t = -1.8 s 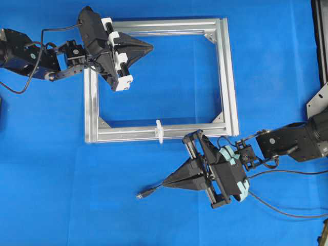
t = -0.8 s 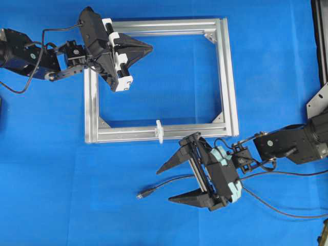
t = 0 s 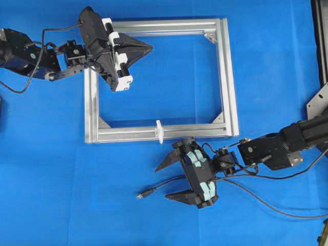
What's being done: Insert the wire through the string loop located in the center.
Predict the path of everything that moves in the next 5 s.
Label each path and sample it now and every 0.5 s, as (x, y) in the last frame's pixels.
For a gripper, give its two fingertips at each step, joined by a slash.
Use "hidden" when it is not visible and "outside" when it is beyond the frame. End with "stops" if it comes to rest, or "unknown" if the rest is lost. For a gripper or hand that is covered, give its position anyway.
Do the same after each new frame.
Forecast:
black wire with USB plug: (235, 185) (234, 184) (233, 183) (234, 182) (235, 181) (235, 181) (235, 181) (239, 179) (245, 175) (249, 164) (252, 150)
robot's right gripper: (166, 200)/(156, 171) (163, 189)/(160, 179) (161, 185)/(161, 184) (163, 186)/(163, 186) (165, 187)/(165, 186) (165, 187)/(165, 186) (165, 187)/(165, 186) (165, 187)/(165, 186) (176, 183)/(176, 182) (204, 170)/(204, 169) (201, 154)/(201, 153)

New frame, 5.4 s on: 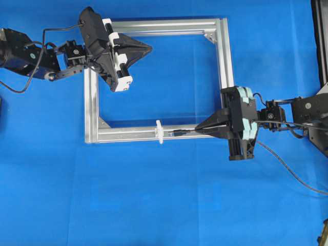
black wire with USB plug: (255, 140) (255, 139) (255, 139) (255, 139) (255, 139) (252, 140) (243, 144) (236, 148) stops
robot's left gripper: (151, 49)/(151, 51) (151, 49)/(151, 51) (151, 49)/(151, 51) (151, 49)/(151, 51) (151, 49)/(151, 51) (151, 49)/(151, 51) (151, 49)/(151, 51) (150, 50)/(151, 52) (150, 50)/(151, 53) (151, 86)/(151, 88) (146, 134)/(146, 136)
robot's right gripper: (198, 131)/(198, 130) (197, 128)/(197, 127) (197, 128)/(197, 127) (197, 128)/(197, 127) (197, 127)/(197, 127) (195, 128)/(195, 127) (175, 130)/(175, 129) (162, 130)/(162, 130) stops

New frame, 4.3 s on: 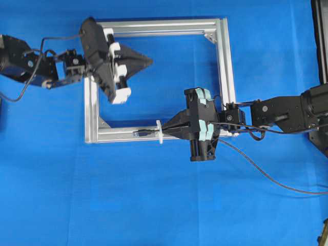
robot's left gripper: (151, 61)/(152, 63) (147, 125)/(147, 127) (147, 133)/(147, 136) (150, 120)/(147, 156) (151, 123)/(148, 158) (150, 126)/(148, 158) (150, 126)/(148, 158) (151, 126)/(149, 158) (151, 126)/(149, 158) (148, 135)/(148, 140) (148, 135)/(148, 140)

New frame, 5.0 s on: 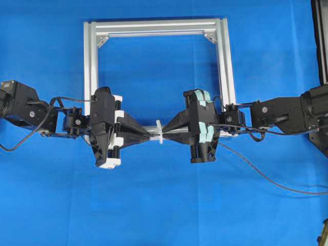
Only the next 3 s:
black wire with USB plug: (234, 151) (231, 153) (221, 158) (203, 168) (202, 167) stops
robot's left gripper: (148, 135)/(148, 140) (148, 136)/(148, 140) (127, 133)/(127, 138) (86, 128)/(85, 133) (74, 126)/(73, 131) (76, 116)/(72, 144) (77, 115)/(73, 146)
robot's right gripper: (161, 136)/(161, 129) (162, 148)/(162, 113) (166, 149)/(166, 114) (168, 149)/(168, 114) stops

